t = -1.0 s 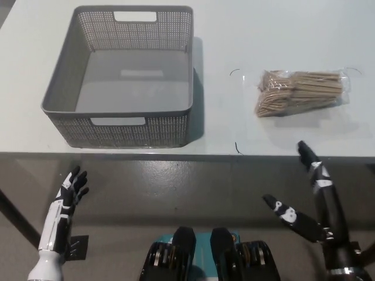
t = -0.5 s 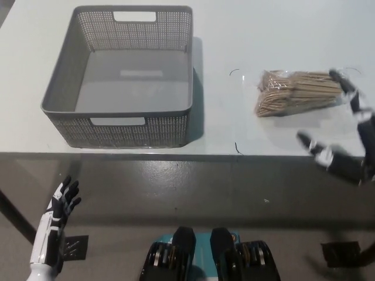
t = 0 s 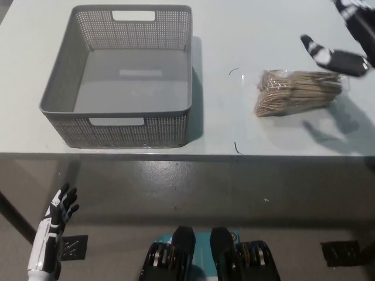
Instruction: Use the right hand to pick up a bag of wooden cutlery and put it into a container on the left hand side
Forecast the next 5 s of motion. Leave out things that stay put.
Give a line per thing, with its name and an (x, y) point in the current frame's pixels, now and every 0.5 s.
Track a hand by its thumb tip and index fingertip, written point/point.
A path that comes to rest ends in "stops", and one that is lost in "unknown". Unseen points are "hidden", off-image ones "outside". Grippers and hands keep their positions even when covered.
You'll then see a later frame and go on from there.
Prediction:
clear bag of wooden cutlery: (301, 93) (301, 93) (301, 93) (301, 93) (301, 93) (299, 95) (297, 96) (289, 90) (274, 80) (251, 59) (218, 8)
left robot hand: (61, 211)/(67, 184) (59, 211)/(66, 184) (56, 213)/(63, 184) (57, 212)/(63, 184) (59, 213)/(64, 185) (62, 214)/(66, 184) (77, 211)/(75, 180) (83, 203)/(78, 170) (89, 198)/(79, 166) (91, 200)/(80, 168) (93, 208)/(80, 176)
right robot hand: (302, 37)/(325, 0) (285, 36)/(287, 0) (290, 70)/(291, 36) (295, 82)/(293, 52) (298, 88)/(295, 61) (303, 110)/(305, 80) (300, 112)/(299, 81) (294, 104)/(290, 72) (279, 83)/(278, 48) (266, 51)/(265, 37) (236, 0)/(231, 0)

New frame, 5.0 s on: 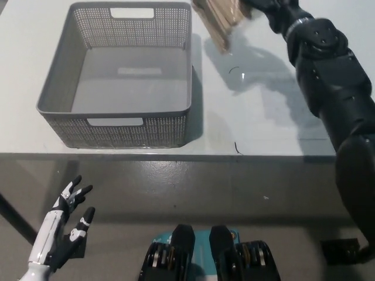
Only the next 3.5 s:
clear bag of wooden cutlery: (218, 8) (180, 1) (110, 32) (134, 104) stops
left robot hand: (93, 208)/(80, 176) (96, 215)/(84, 183) (108, 210)/(97, 177) (113, 208)/(104, 174) (114, 206)/(104, 172) (96, 202)/(104, 179) (93, 187)/(101, 164) (92, 185)/(101, 162)
right robot hand: (236, 0)/(231, 0) (196, 0)/(193, 0) (127, 4)/(129, 0) (137, 25)/(146, 0) (196, 0)/(214, 0) (231, 56)/(247, 0) (256, 177)/(281, 109) (257, 202)/(283, 145)

